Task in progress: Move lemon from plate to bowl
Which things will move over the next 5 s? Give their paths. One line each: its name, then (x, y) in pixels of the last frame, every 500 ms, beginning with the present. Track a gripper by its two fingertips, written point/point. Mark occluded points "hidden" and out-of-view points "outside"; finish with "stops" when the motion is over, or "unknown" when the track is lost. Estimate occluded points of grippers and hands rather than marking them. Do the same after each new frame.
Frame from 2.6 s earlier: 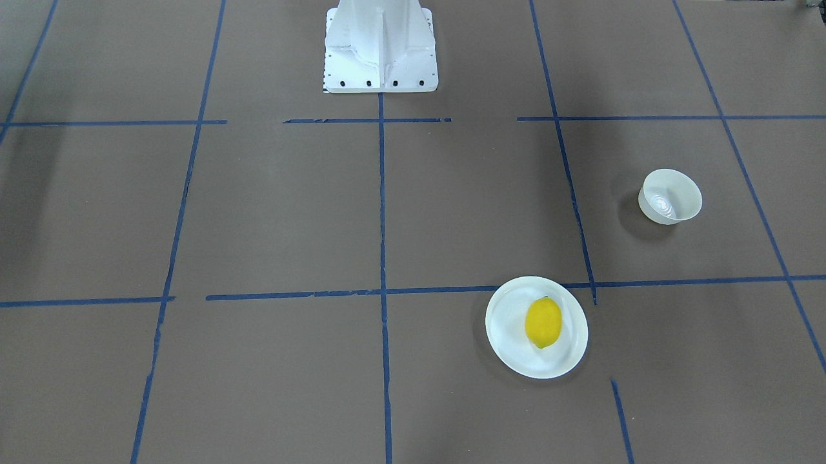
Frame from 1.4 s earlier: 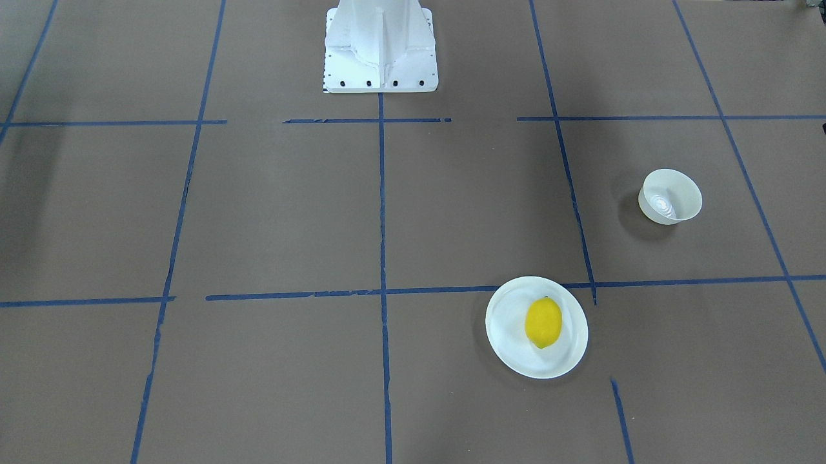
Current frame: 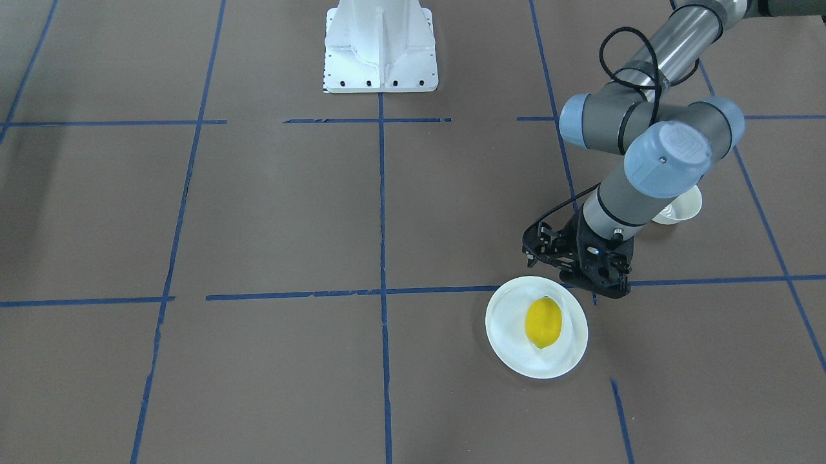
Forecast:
yellow lemon: (543, 322) (543, 322) (543, 322) (563, 304) (599, 269) (637, 234) (685, 184) (688, 181) (676, 187) (663, 193) (663, 193)
robot's left gripper: (578, 279)/(530, 263) (575, 319)/(526, 303) (569, 332)/(521, 316) (562, 334)/(521, 319) (562, 323)/(530, 312) (646, 238)/(616, 229) (692, 191)/(662, 184) (694, 186)/(665, 180) (693, 188)/(663, 182) (701, 187)/(659, 177) (790, 176)/(744, 161)

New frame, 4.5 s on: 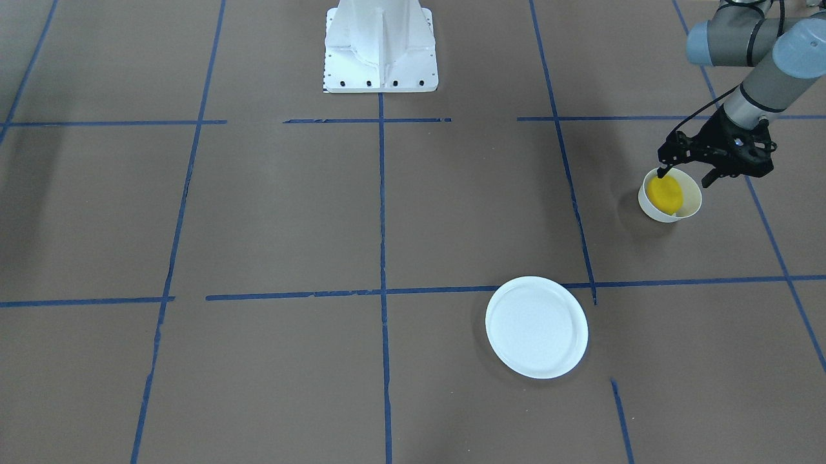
robot's left gripper: (701, 187)/(659, 177) (790, 176)/(744, 161) outside outside outside outside outside outside stops

